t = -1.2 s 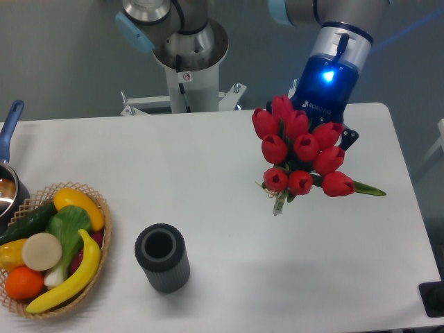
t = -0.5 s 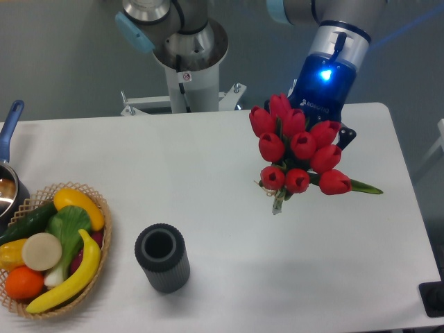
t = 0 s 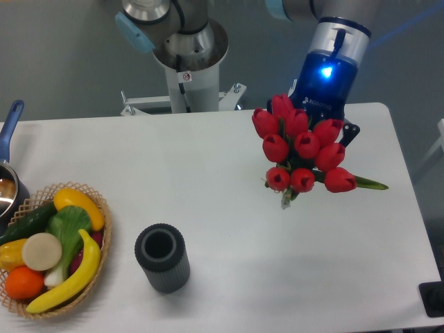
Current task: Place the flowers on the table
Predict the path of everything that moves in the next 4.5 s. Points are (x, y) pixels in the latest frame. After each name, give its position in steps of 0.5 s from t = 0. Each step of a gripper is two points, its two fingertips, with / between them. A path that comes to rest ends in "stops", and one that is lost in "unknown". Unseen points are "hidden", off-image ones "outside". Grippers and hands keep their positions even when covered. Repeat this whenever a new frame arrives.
bouquet of red tulips: (303, 152) (292, 163) (264, 180) (253, 191) (250, 201) (248, 211) (245, 219) (238, 218) (233, 215) (232, 214)
gripper: (306, 180)/(278, 170) (309, 176)/(282, 170) (279, 189)/(257, 182) (272, 191)/(254, 181) (267, 199)/(252, 188) (270, 206)/(255, 195) (265, 215)/(251, 203) (269, 224)/(242, 202) (281, 209)/(249, 188) (307, 167)/(278, 140)

